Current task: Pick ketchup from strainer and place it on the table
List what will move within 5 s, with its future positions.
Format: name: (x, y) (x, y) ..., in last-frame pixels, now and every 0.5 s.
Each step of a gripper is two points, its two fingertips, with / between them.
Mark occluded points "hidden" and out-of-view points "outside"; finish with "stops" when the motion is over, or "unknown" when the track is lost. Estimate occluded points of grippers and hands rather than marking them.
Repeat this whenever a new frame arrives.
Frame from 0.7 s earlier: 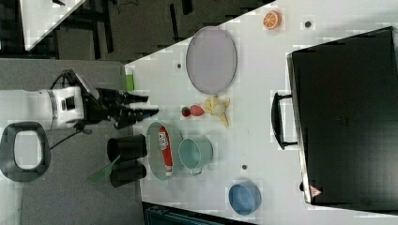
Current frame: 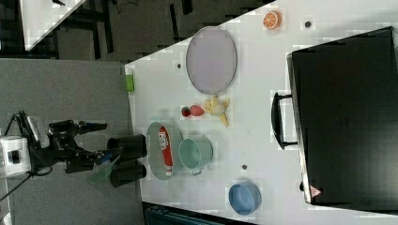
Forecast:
red ketchup bottle: (165, 149) (165, 149) (165, 149) (165, 149) (165, 149) (165, 149) (166, 148) (159, 147) (134, 145) (142, 124) (157, 98)
black robot gripper: (107, 126)/(122, 150) (111, 139)/(123, 155) (116, 151)/(124, 160) (126, 157)/(132, 161) (145, 154)/(150, 157) (163, 151)/(168, 153) (166, 149)/(170, 150) (161, 147)/(164, 148) (138, 147)/(143, 147) (147, 125)/(152, 126) (162, 100)/(167, 101)

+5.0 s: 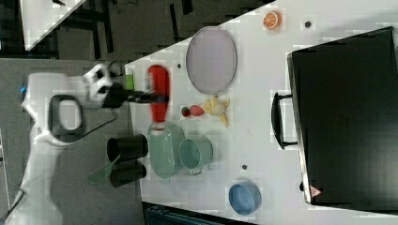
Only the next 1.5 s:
red ketchup bottle: (159, 96) (207, 97) (230, 106) (233, 119)
black robot gripper: (164, 98)/(169, 99) (212, 101)/(218, 101) (235, 110)/(241, 110) (237, 122)/(243, 122)

